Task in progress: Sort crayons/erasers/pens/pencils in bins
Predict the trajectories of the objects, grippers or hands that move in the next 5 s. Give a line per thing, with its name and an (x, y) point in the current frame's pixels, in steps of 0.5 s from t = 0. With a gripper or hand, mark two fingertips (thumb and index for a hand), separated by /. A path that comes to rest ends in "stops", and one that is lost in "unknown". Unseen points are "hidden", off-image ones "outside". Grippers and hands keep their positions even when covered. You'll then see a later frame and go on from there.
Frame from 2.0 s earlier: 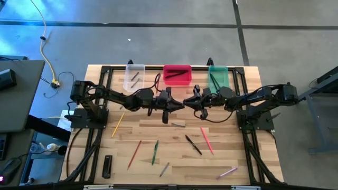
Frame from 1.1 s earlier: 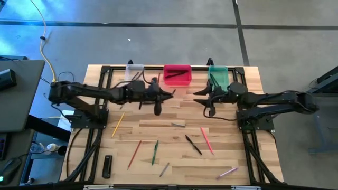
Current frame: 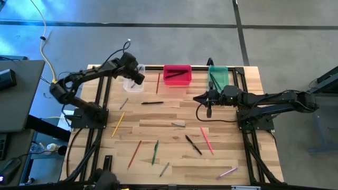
robot's left gripper: (137, 75)/(137, 75) (136, 77)/(136, 77) (135, 78)/(136, 78) (135, 79)/(135, 79) (134, 78)/(136, 79) (139, 68)/(140, 69) (153, 78)/(153, 78) (152, 99)/(152, 99) (148, 105)/(148, 105) (146, 108)/(146, 108) (145, 112)/(145, 112)
robot's right gripper: (193, 99)/(193, 99) (193, 100)/(193, 100) (193, 101)/(193, 100) (193, 101)/(193, 100) (193, 101)/(193, 100) (193, 101)/(193, 100) (193, 101)/(193, 100) (193, 100)/(193, 99) (194, 104)/(194, 104) (193, 116)/(193, 115) (192, 136)/(195, 131)

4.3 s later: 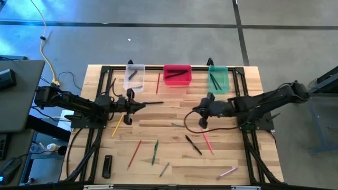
robot's left gripper: (146, 106)/(146, 106) (145, 111)/(145, 111) (145, 113)/(145, 113) (145, 113)/(145, 113) (145, 113)/(145, 113) (145, 102)/(145, 102) stops
robot's right gripper: (192, 110)/(193, 110) (192, 127)/(194, 124) (194, 141)/(198, 137) (193, 146)/(197, 141) (194, 144)/(195, 143) (191, 138)/(191, 138) (184, 108)/(185, 107) (181, 79)/(181, 79) (180, 71)/(180, 70) (179, 75)/(179, 75) (178, 75)/(178, 73)

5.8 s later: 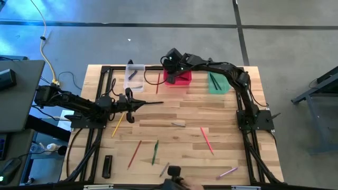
reddish-brown pencil: (134, 155) (134, 155) (134, 155) (134, 155) (134, 155) (134, 155) (134, 155) (134, 155) (133, 153) (134, 146) (139, 140)
hand on the left: outside outside outside outside (59, 164)/(61, 159) (63, 157)/(62, 151) (41, 175)/(37, 170) outside outside (39, 157)/(36, 151) (37, 159)/(34, 154)
robot's left gripper: (146, 102)/(146, 102) (146, 103)/(146, 103) (150, 105)/(150, 105) (153, 117)/(153, 117) (143, 133)/(143, 134) (137, 142)/(139, 145) (136, 145)/(140, 149) (138, 147)/(140, 149) (140, 146)/(140, 146) (141, 141)/(141, 141) (147, 135)/(147, 135)
robot's right gripper: (166, 72)/(166, 72) (171, 75)/(171, 75) (187, 89)/(187, 89) (190, 99)/(190, 99) (189, 105)/(189, 105) (189, 107)/(189, 107) stops

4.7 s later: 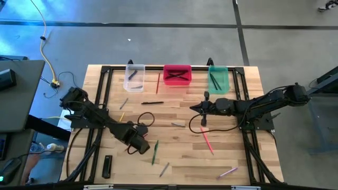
reddish-brown pencil: (136, 143) (142, 137) (144, 135) (143, 135) (143, 136) (144, 136) (145, 137) (147, 138) (149, 138) stops
hand on the left: (39, 157)/(36, 151) (35, 161)/(33, 155) outside outside (37, 150)/(34, 145) (45, 152)/(41, 146) (52, 153)/(49, 148) (57, 155)/(54, 150) (50, 158)/(49, 152) (46, 160)/(47, 153) (47, 159)/(47, 151)
robot's left gripper: (142, 138)/(142, 138) (150, 132)/(150, 132) (144, 131)/(145, 134) (130, 140)/(132, 144) (132, 139)/(134, 142) (133, 142)/(133, 142) (133, 142)/(133, 142) (135, 143)/(135, 143) (138, 144)/(138, 144) stops
robot's right gripper: (190, 108)/(190, 108) (190, 108)/(190, 108) (190, 108)/(190, 108) (190, 108)/(190, 108) (189, 108)/(189, 108) (189, 108)/(189, 108) (189, 108)/(189, 108) (190, 108)/(190, 108) (186, 114)/(186, 114) (181, 119)/(181, 119) (182, 120)/(182, 120)

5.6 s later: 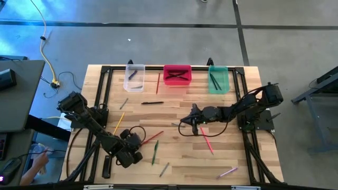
reddish-brown pencil: (152, 138) (155, 138) (156, 138) (155, 138) (154, 139) (154, 137) (168, 121) (185, 104) (202, 87) (209, 83) (215, 80)
hand on the left: (48, 157)/(48, 149) (34, 180)/(31, 175) outside outside outside outside outside outside outside outside outside
robot's left gripper: (141, 145)/(141, 145) (143, 144)/(143, 144) (144, 144)/(144, 144) (144, 144)/(144, 144) (144, 143)/(144, 144) (142, 136)/(143, 140) (147, 130)/(148, 131) (151, 112)/(151, 112) (151, 106)/(151, 106) stops
robot's right gripper: (180, 121)/(180, 121) (175, 130)/(175, 125) (169, 136)/(168, 131) (167, 135)/(165, 131) (166, 133)/(166, 133) (167, 133)/(167, 133) (171, 129)/(171, 129) (183, 115)/(184, 115) (209, 94)/(210, 94) (223, 89)/(224, 89) (222, 86)/(223, 86)

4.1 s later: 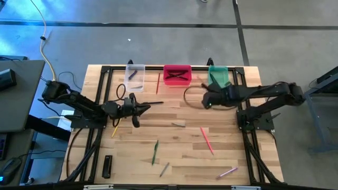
reddish-brown pencil: (204, 84) (210, 82) (215, 80) stops
gray crayon: (178, 125) (178, 125) (178, 125) (178, 125) (178, 125) (178, 125) (178, 125) (178, 125) (178, 125) (178, 125) (173, 118)
robot's right gripper: (212, 93)/(212, 92) (223, 88)/(223, 88) (222, 86)/(223, 86) (222, 87)/(225, 86) (216, 84)/(216, 83) (205, 95)/(205, 95) (197, 112)/(197, 112) (186, 125)/(187, 121) (182, 127)/(183, 123) (183, 125)/(183, 125) (175, 119)/(175, 119)

